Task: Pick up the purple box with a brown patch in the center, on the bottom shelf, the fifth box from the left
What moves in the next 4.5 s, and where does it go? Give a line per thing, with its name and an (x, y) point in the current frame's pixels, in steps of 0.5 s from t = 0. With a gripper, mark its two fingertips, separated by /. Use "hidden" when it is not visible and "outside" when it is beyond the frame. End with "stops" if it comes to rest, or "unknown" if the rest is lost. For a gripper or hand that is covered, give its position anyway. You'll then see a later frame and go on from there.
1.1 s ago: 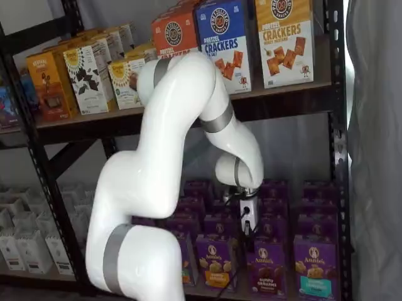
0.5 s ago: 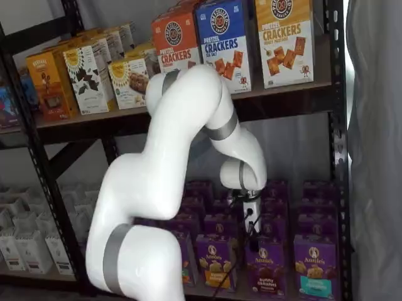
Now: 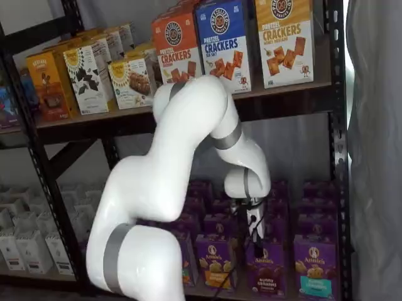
purple chocolate Bunny Grahams box: (266, 268) (266, 268) (266, 268) (266, 268) (266, 267) (266, 267) (266, 267) (259, 265) (252, 263) (245, 262)
gripper: (259, 254)/(261, 233) (262, 257)/(263, 237) (261, 259)/(263, 241) (261, 258)/(262, 244) (261, 256)/(262, 246) (261, 256)/(262, 248) (260, 256)/(261, 248) (256, 257)/(257, 249) (248, 256)/(249, 248) (241, 247)/(243, 239)

